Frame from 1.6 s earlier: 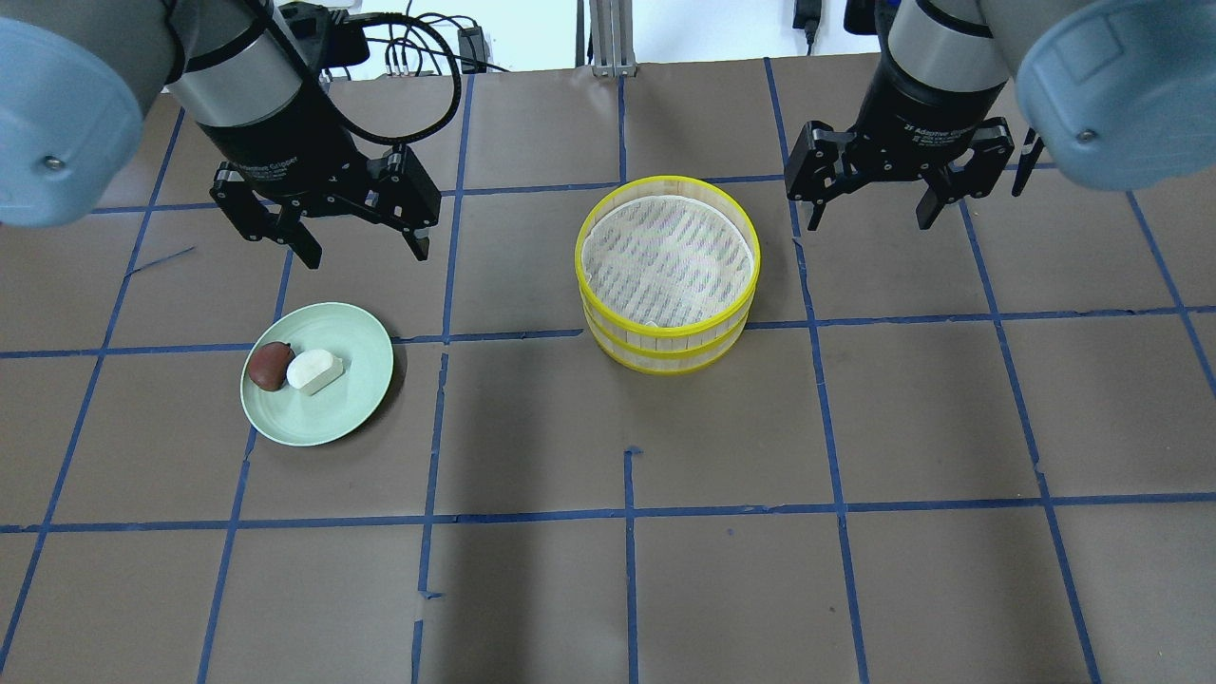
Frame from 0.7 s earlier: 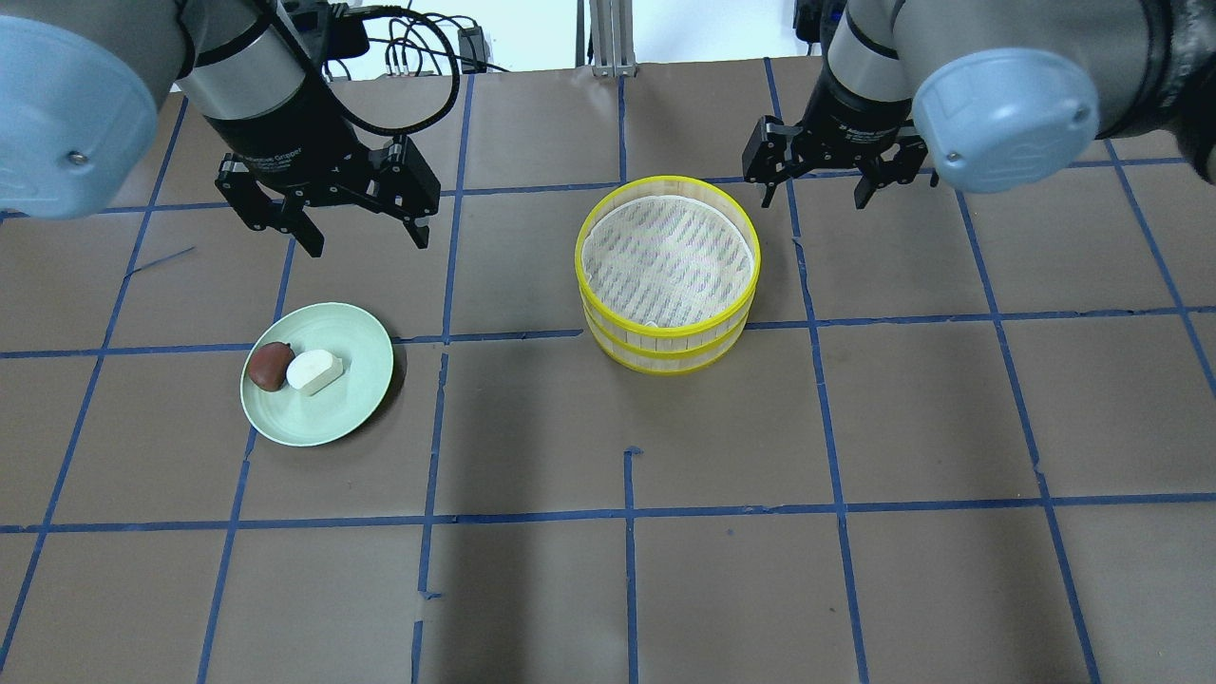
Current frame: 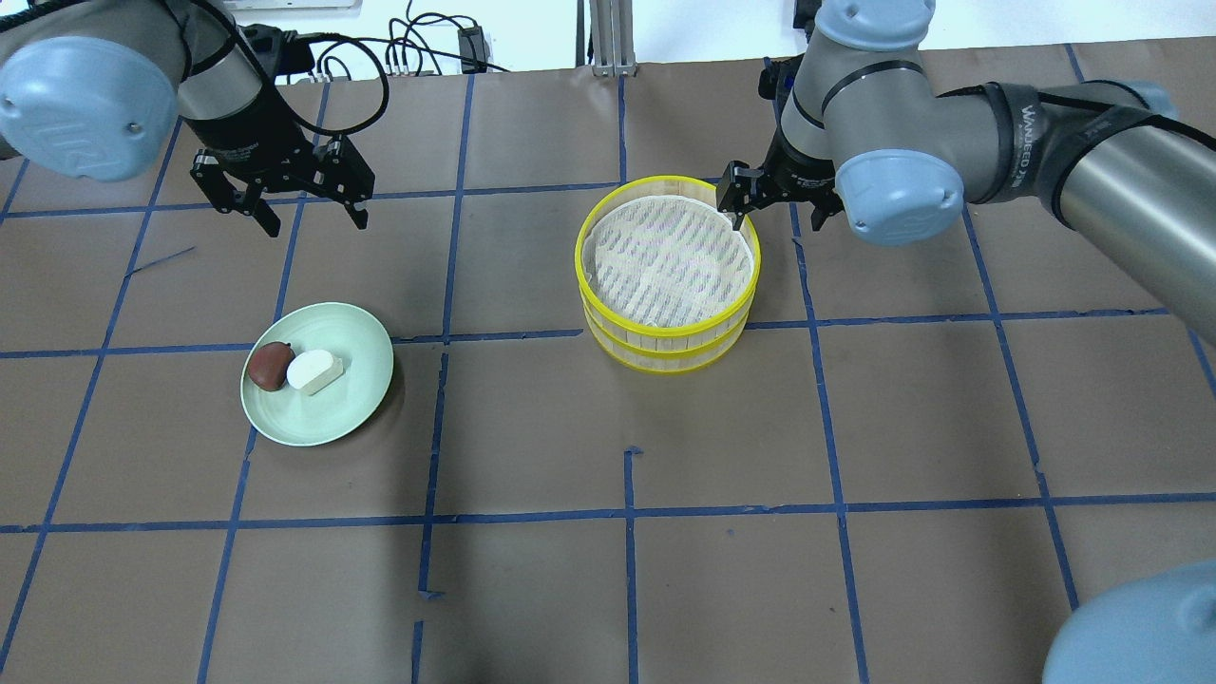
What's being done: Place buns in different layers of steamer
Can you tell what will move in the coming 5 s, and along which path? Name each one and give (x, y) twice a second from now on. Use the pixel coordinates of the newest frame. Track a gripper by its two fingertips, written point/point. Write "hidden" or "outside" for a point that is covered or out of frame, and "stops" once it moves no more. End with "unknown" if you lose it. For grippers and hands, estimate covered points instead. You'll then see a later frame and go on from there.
yellow-rimmed steamer tier with cloth liner: (667, 264) (665, 264) (663, 264) (662, 264) (676, 260) (717, 242) (787, 225) (837, 221) (876, 200) (926, 187) (963, 184)
white bun: (315, 371) (315, 371) (315, 371) (315, 371) (315, 371) (315, 371) (315, 371) (318, 374) (328, 374) (390, 326) (490, 274)
robot's left gripper: (281, 232)/(361, 225) (273, 279)/(344, 277) (279, 297)/(348, 295) (279, 297)/(348, 295) (279, 296)/(348, 295) (259, 309)/(325, 308) (277, 342)/(338, 344) (300, 374)/(353, 377) (325, 381)/(338, 382) (360, 318)/(365, 318) (500, 265)/(506, 263)
robot's right gripper: (739, 221)/(812, 223) (723, 239)/(792, 239) (720, 248)/(783, 247) (744, 262)/(755, 262) (759, 251)/(766, 251) (818, 219)/(826, 218) (920, 208)/(930, 207) (946, 211)/(956, 211) (997, 189)/(1008, 190) (1040, 185)/(1051, 186) (1088, 188)/(1098, 189)

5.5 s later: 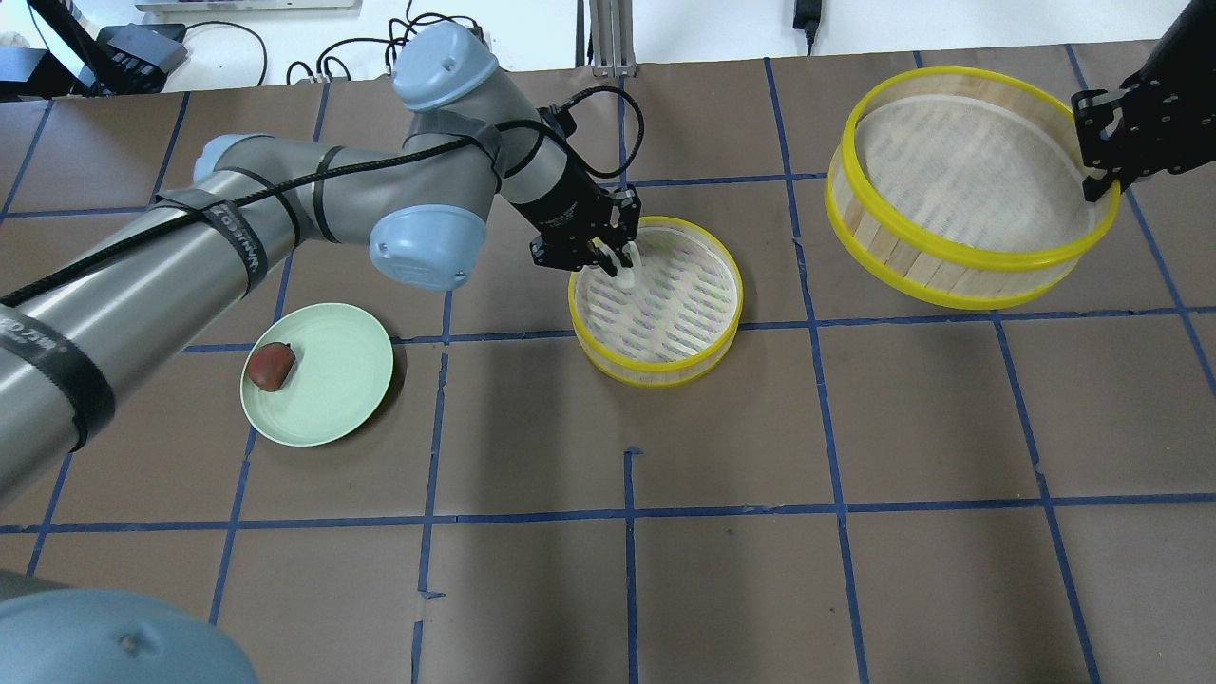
yellow-rimmed steamer tier with cloth liner: (971, 188) (965, 187) (920, 185) (757, 209) (665, 234) (658, 251) (656, 258) (655, 262) stops
white bun: (623, 268) (600, 305) (599, 302) (599, 302) (599, 302) hidden hidden hidden hidden hidden hidden
robot's left gripper: (619, 276)/(640, 265) (604, 285)/(659, 256) (469, 254)/(535, 231) (320, 277)/(386, 263) (256, 315)/(320, 312) (257, 339)/(318, 345) (257, 338)/(314, 349) (259, 341)/(314, 355) (262, 359)/(311, 374) (270, 370)/(293, 376) (272, 348)/(278, 349)
robot's right gripper: (1091, 194)/(1102, 195) (1092, 192)/(1103, 194) (1040, 193)/(1051, 194) (850, 210)/(859, 211) (758, 243)/(766, 244) (749, 264)/(757, 265) (745, 265)/(753, 267) (744, 274)/(751, 275) stops

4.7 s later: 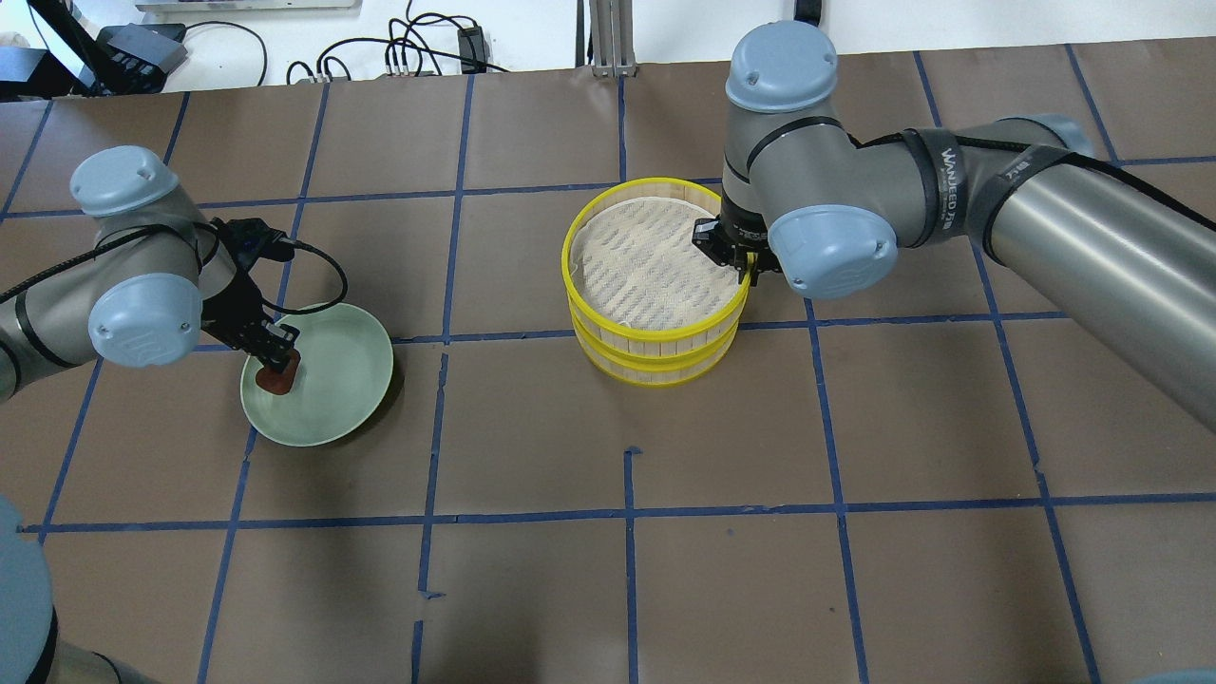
reddish-brown bun: (277, 371) (274, 349) (277, 313) (277, 311) (281, 306) (297, 291) (322, 277) (479, 270) (608, 265) stops
robot's left gripper: (274, 365)/(286, 368) (271, 338)/(276, 339) (277, 307)/(282, 307) (277, 303)/(283, 304) (278, 303)/(284, 304) (277, 295)/(282, 296) (320, 269)/(326, 269) (478, 261)/(484, 260) (606, 259)/(612, 256) (620, 253)/(634, 247) (598, 252)/(656, 225)
robot's right gripper: (745, 277)/(752, 278) (745, 280)/(752, 281) (744, 281)/(751, 282) (741, 277)/(748, 278) (743, 285)/(750, 286) (734, 282)/(755, 285) (748, 231)/(824, 236) (894, 178)/(987, 187) (998, 188)/(1101, 196) (973, 187)/(1075, 195) (944, 173)/(1046, 180)

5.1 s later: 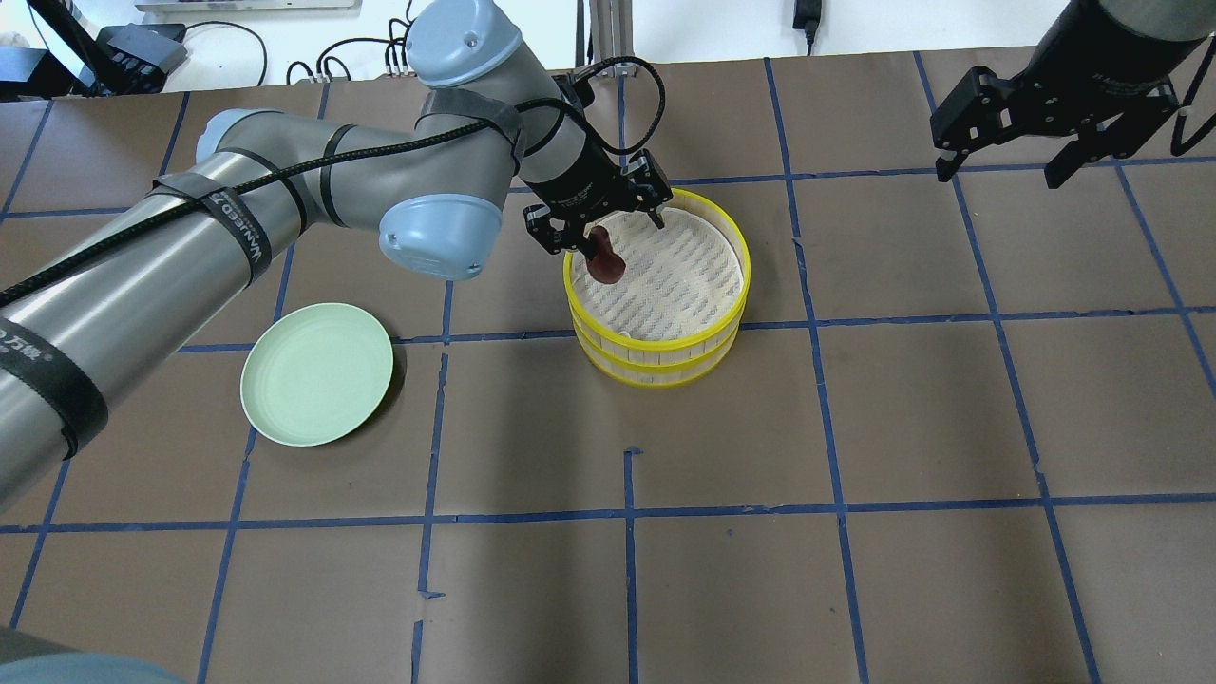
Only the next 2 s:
reddish-brown bun: (602, 256) (640, 254) (654, 253) stops
robot's left gripper: (595, 251)/(658, 222) (582, 242)/(648, 212) (413, 217)/(495, 200) (298, 231)/(395, 222) (287, 250)/(386, 241)
robot's right gripper: (941, 169)/(1043, 176) (933, 167)/(1035, 173) (854, 171)/(954, 175) (817, 173)/(917, 175) (814, 175)/(914, 176)

